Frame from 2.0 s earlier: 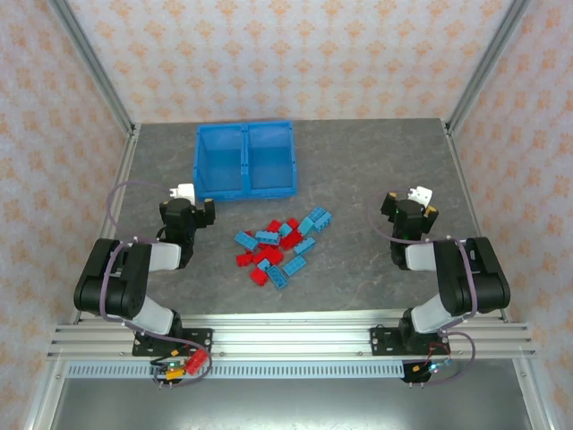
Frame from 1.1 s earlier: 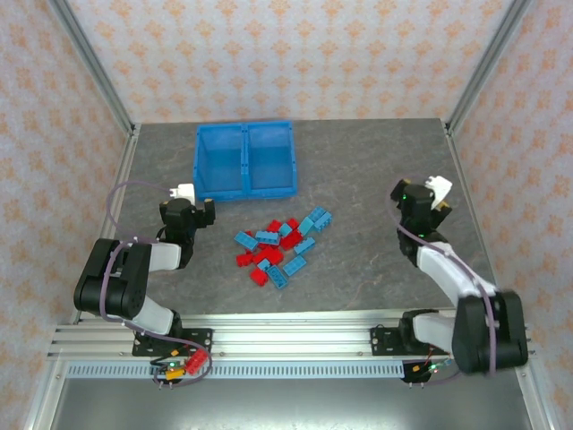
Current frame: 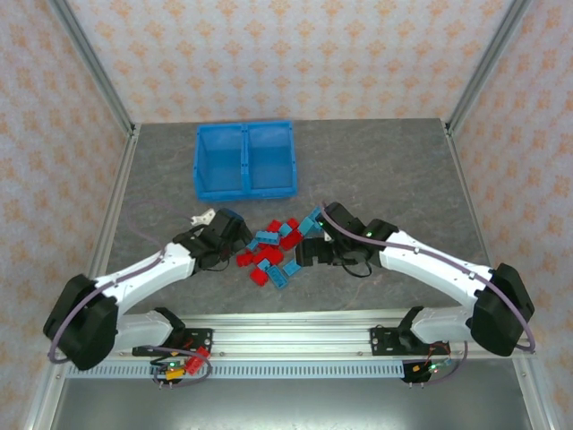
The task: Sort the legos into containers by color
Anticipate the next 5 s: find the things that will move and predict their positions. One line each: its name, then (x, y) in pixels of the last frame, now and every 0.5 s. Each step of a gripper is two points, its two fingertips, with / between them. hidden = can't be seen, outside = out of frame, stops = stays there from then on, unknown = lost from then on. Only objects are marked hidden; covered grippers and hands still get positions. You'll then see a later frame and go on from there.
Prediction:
long blue lego brick: (245, 240) (245, 241) hidden hidden hidden (216, 176) (216, 176) (216, 176) (216, 176) hidden (214, 176)
left gripper: (231, 218)/(248, 238) (242, 236)/(252, 245) (236, 228)/(246, 235) (228, 158)/(238, 163) (221, 143)/(235, 148) (214, 145)/(233, 150) (237, 188)/(263, 193) (257, 222)/(283, 227) (263, 232)/(282, 236) (245, 188)/(263, 194) (221, 164)/(241, 162)
right gripper: (298, 257)/(309, 241) (301, 255)/(312, 240) (301, 246)/(312, 230) (294, 232)/(306, 217) (289, 225)/(301, 209) (284, 219)/(297, 204) (298, 220)/(315, 206) (311, 225)/(328, 212) (311, 229)/(328, 216) (310, 232)/(327, 218) (320, 234)/(338, 220)

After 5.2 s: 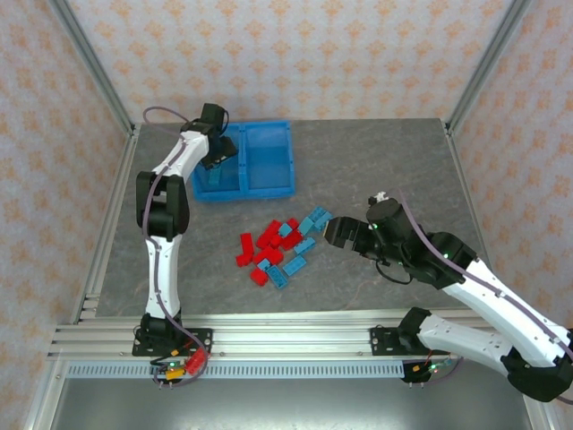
teal-blue lego brick: (305, 226) (305, 226) (305, 226) hidden (304, 228) (304, 228) hidden hidden (213, 154) stops
left gripper: (212, 159)/(233, 153) (243, 159)/(266, 160) (273, 159)/(299, 167) (297, 220)/(315, 233) (301, 221)/(312, 229) (300, 221)/(312, 228) (246, 163)/(257, 166) (213, 130)/(227, 131) (212, 134)/(233, 136) (220, 182)/(242, 208) (229, 227)/(246, 274)
right gripper: (326, 235)/(343, 221) (328, 235)/(345, 222) (329, 236)/(346, 222) (342, 242)/(360, 229) (346, 243)/(364, 231) (350, 242)/(368, 231) (350, 242)/(367, 231) (346, 241)/(364, 229) (338, 237)/(356, 225) (291, 221)/(311, 217) (281, 219)/(298, 221)

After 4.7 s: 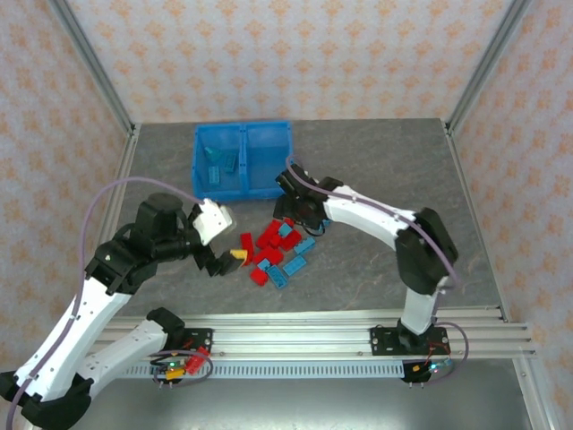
small red lego brick: (290, 219) (290, 220) (293, 215) hidden hidden hidden (278, 184) stops
long red lego brick: (246, 243) (246, 243) (246, 243) (246, 243) (246, 243) (246, 243) (246, 243) (246, 243) hidden hidden (275, 168)
left gripper: (228, 215)/(245, 254) (229, 236)/(246, 288) (228, 233)/(247, 284) (215, 208)/(244, 243) (220, 213)/(247, 239) (225, 218)/(250, 235) (231, 225)/(252, 235) (238, 236)/(253, 240) (251, 195)/(263, 197) (269, 159)/(280, 161) (272, 156)/(290, 157)
right gripper: (278, 216)/(300, 218) (283, 220)/(296, 223) (286, 212)/(299, 216) (258, 167)/(269, 168) (274, 169)/(287, 165) (290, 172)/(304, 161) (304, 186)/(318, 171) (316, 217)/(330, 201) (321, 230)/(334, 214) (324, 230)/(338, 214) (329, 229)/(343, 214)

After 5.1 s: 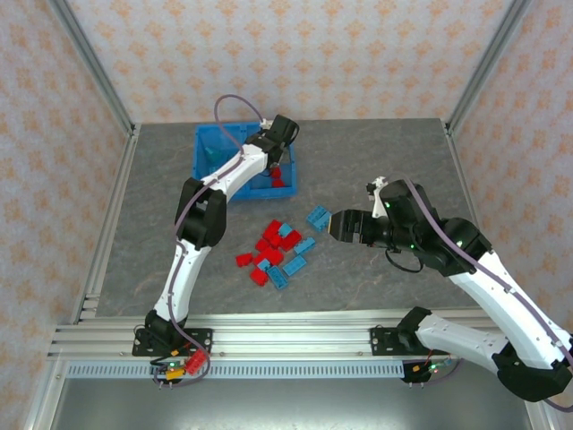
long blue lego brick: (322, 221) (322, 221) (322, 221) (322, 222) (332, 225) hidden hidden hidden (262, 180) stops
left gripper: (270, 156)/(291, 157) (247, 128)/(272, 134) (252, 222)/(266, 277) (259, 245)/(259, 300) (264, 247)/(261, 302) (249, 240)/(255, 284) (229, 230)/(246, 261) (208, 220)/(236, 238) (218, 226)/(243, 244) (231, 229)/(253, 245) (206, 209)/(238, 225)
right gripper: (329, 229)/(344, 214) (327, 227)/(343, 213) (308, 219)/(329, 220) (313, 221)/(329, 226) (326, 224)/(338, 229) (309, 211)/(321, 215) (285, 195)/(298, 198) (261, 178)/(274, 180) (266, 176)/(283, 173) (291, 186)/(307, 174) (253, 172)/(273, 169)

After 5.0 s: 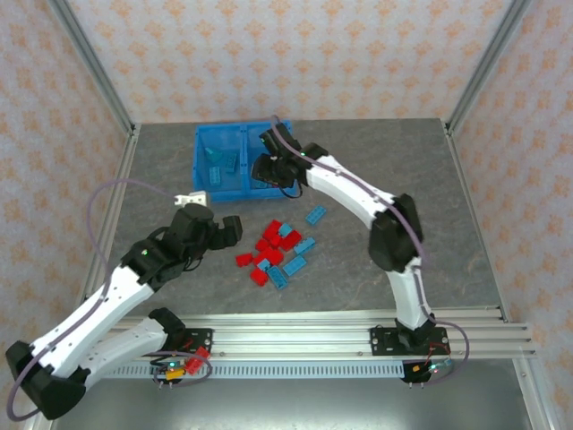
long blue lego brick: (262, 180) (262, 180) (262, 180) (262, 180) (263, 177) (266, 167) hidden hidden (239, 183) stops
left gripper: (206, 209)/(238, 225) (178, 227)/(215, 234) (178, 228)/(213, 235) (178, 228)/(213, 235) (174, 228)/(209, 234) (162, 230)/(202, 234) (143, 235)/(188, 234) (145, 234)/(190, 236) (210, 234)/(238, 252) (237, 239)/(257, 255) (238, 250)/(253, 259)
right gripper: (253, 172)/(273, 169) (258, 175)/(272, 179) (256, 176)/(269, 180) (257, 177)/(269, 180) (257, 175)/(269, 178) (256, 167)/(268, 170) (235, 180)/(247, 182) (226, 181)/(244, 183) (279, 212)/(295, 201) (298, 259)/(303, 238) (296, 267)/(298, 243)

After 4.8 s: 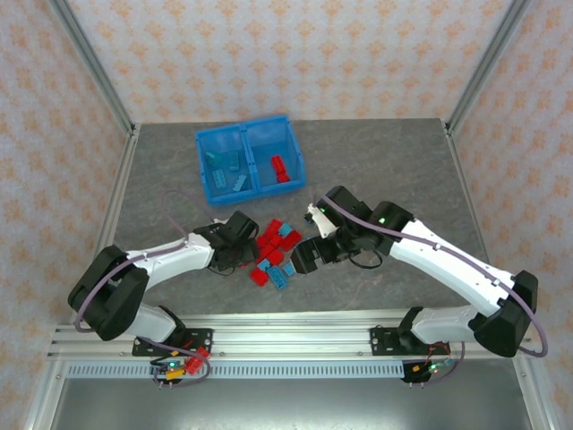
medium red lego brick: (244, 259) (240, 263) hidden hidden hidden (269, 159) stops
long blue lego brick: hidden hidden hidden (315, 214) (315, 214) (315, 214) (321, 219) hidden hidden hidden (229, 183)
left gripper: (239, 246)/(255, 257) (236, 256)/(249, 262) (258, 179)/(269, 184) (265, 149)/(277, 159) (251, 187)/(267, 215) (236, 226)/(256, 271) (228, 245)/(242, 298) (155, 212)/(197, 223) (188, 221)/(223, 234) (222, 229)/(249, 244) (251, 241)/(271, 257)
right gripper: (297, 268)/(299, 245) (294, 265)/(296, 242) (310, 247)/(319, 228) (316, 231)/(330, 221) (306, 221)/(326, 221) (295, 211)/(321, 221) (313, 219)/(326, 223) (231, 194)/(243, 196) (256, 195)/(268, 191) (280, 196)/(294, 185) (305, 204)/(319, 189)

